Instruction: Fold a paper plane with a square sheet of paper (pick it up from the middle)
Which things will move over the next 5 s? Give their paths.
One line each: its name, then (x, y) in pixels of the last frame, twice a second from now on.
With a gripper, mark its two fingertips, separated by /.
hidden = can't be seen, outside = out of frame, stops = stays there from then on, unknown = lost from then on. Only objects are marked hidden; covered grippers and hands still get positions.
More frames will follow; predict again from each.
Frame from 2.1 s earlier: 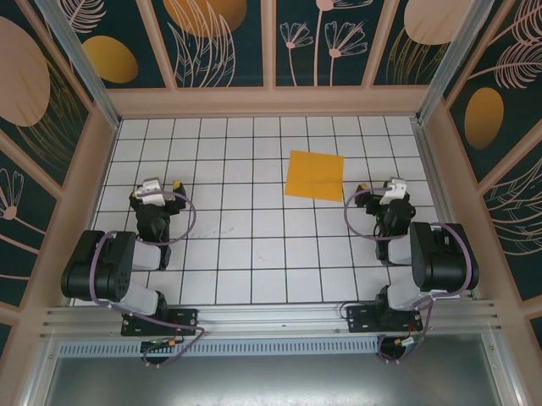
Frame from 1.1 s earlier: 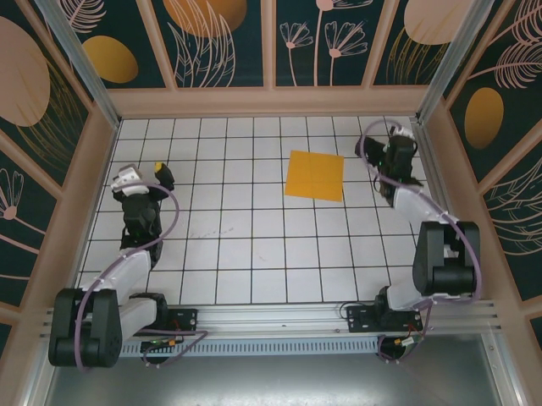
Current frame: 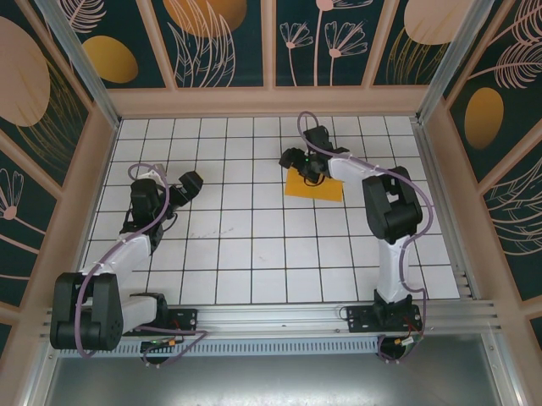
orange square paper sheet: (314, 175) (305, 188) (297, 199) (293, 205) (291, 209) stops
robot's left gripper: (181, 189)/(198, 176) (188, 196)/(204, 183) (194, 204)/(210, 192) (204, 209)/(220, 198) (204, 207)/(220, 196) (202, 204)/(218, 193) (201, 202)/(218, 192) (198, 200)/(216, 190) (201, 202)/(219, 193) (218, 205)/(234, 196) (230, 211)/(247, 205)
robot's right gripper: (284, 163)/(303, 174) (280, 179)/(298, 187) (267, 205)/(287, 211) (294, 195)/(313, 204) (285, 197)/(309, 205) (281, 202)/(305, 205) (279, 206)/(303, 204) (275, 199)/(303, 201) stops

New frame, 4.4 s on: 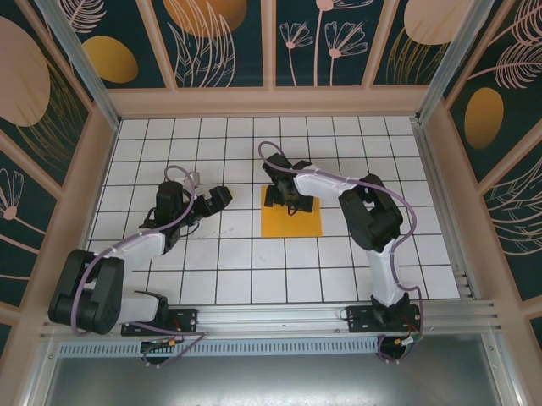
orange square paper sheet: (290, 210) (290, 210) (291, 210) (291, 210) (291, 211) (291, 211) (291, 211) (290, 211) (288, 210) (279, 208) (267, 204)
robot's left gripper: (214, 202)/(231, 193) (229, 211)/(246, 204) (230, 211)/(247, 205) (230, 211)/(247, 205) (230, 211)/(247, 205) (230, 211)/(247, 205) (230, 211)/(247, 205) (230, 211)/(247, 205) (229, 209)/(246, 203) (224, 206)/(242, 199) (224, 202)/(241, 196)
robot's right gripper: (275, 203)/(303, 207) (275, 203)/(303, 206) (276, 206)/(304, 208) (276, 206)/(303, 206) (275, 208)/(303, 206) (277, 207)/(303, 207) (279, 207)/(303, 207) (280, 207)/(301, 206) (284, 206)/(295, 206) (273, 195)/(281, 197) (270, 195)/(276, 201)

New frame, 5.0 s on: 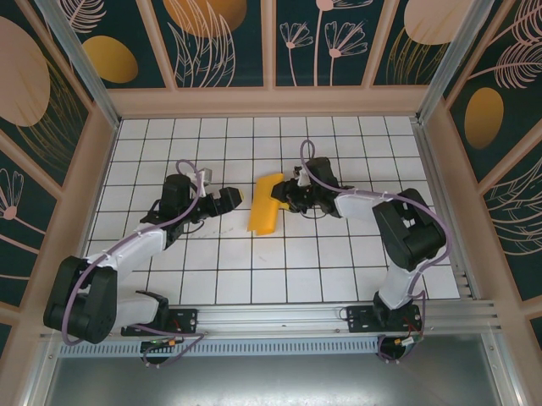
orange square paper sheet: (267, 204) (272, 209) (278, 215) stops
robot's left gripper: (224, 202)/(241, 196) (229, 205)/(245, 199) (239, 211)/(254, 205) (240, 209)/(254, 204) (240, 209)/(254, 204) (243, 208)/(252, 204) (262, 203)/(262, 203) (270, 207)/(270, 207) (272, 209)/(272, 209) stops
robot's right gripper: (270, 195)/(276, 201) (276, 202)/(289, 210) (287, 208)/(302, 215) (288, 208)/(303, 215) (288, 209)/(303, 215) (288, 209)/(304, 216) (288, 209)/(304, 216) (288, 210)/(304, 216) (288, 210)/(304, 216) (288, 210)/(304, 216) (289, 204)/(305, 211)

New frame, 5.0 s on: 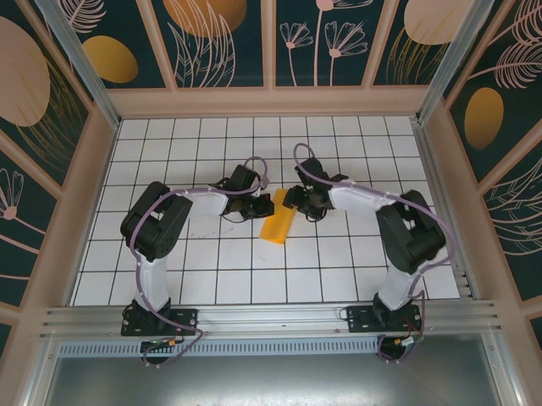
robot's right gripper: (289, 204)/(305, 211) (287, 207)/(287, 208) (285, 216)/(285, 216) (289, 227)/(289, 227) (285, 221)/(286, 221) (289, 232)/(290, 233) (285, 238)/(285, 238) (283, 235)/(284, 236) (284, 242)/(284, 242) (284, 231)/(285, 231) (284, 220)/(284, 221)

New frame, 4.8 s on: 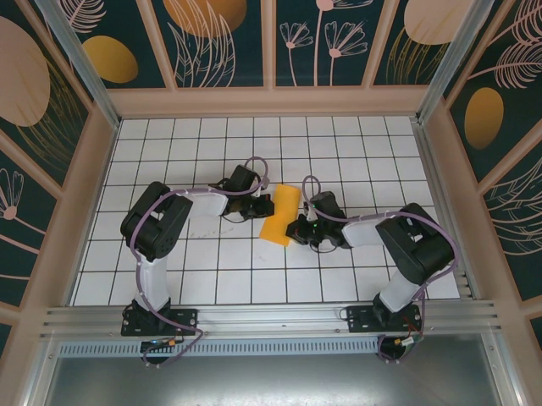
robot's right gripper: (285, 234)/(286, 234) (289, 220)/(290, 221) (289, 207)/(290, 207) (293, 211)/(293, 212) (296, 201)/(297, 201) (297, 192)/(297, 193) (301, 194)/(301, 195) (301, 189)/(301, 190) (302, 188)/(303, 189) (283, 220)/(284, 220) (281, 238)/(282, 238)

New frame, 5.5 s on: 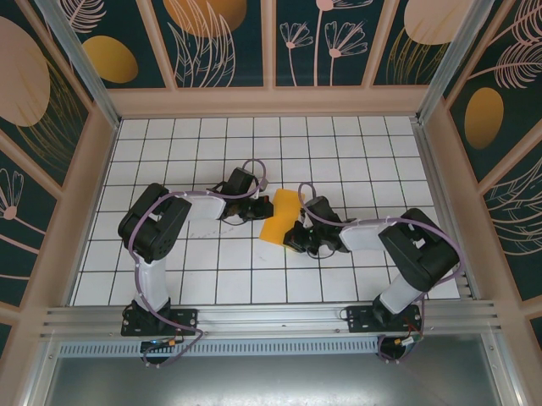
robot's left gripper: (273, 214)/(273, 214) (273, 214)/(273, 214) (272, 214)/(272, 214) (270, 218)/(270, 218) (267, 218)/(270, 217) (251, 207)/(257, 205) (245, 207)/(252, 205) (252, 213)/(262, 210) (256, 209)/(265, 205) stops
robot's right gripper: (284, 243)/(284, 244) (294, 202)/(294, 202) (294, 204)/(294, 204) (297, 198)/(298, 198) (297, 190)/(299, 191) (290, 216)/(295, 219) (285, 212)/(290, 214) (286, 212)/(292, 214) (285, 215)/(290, 218) stops

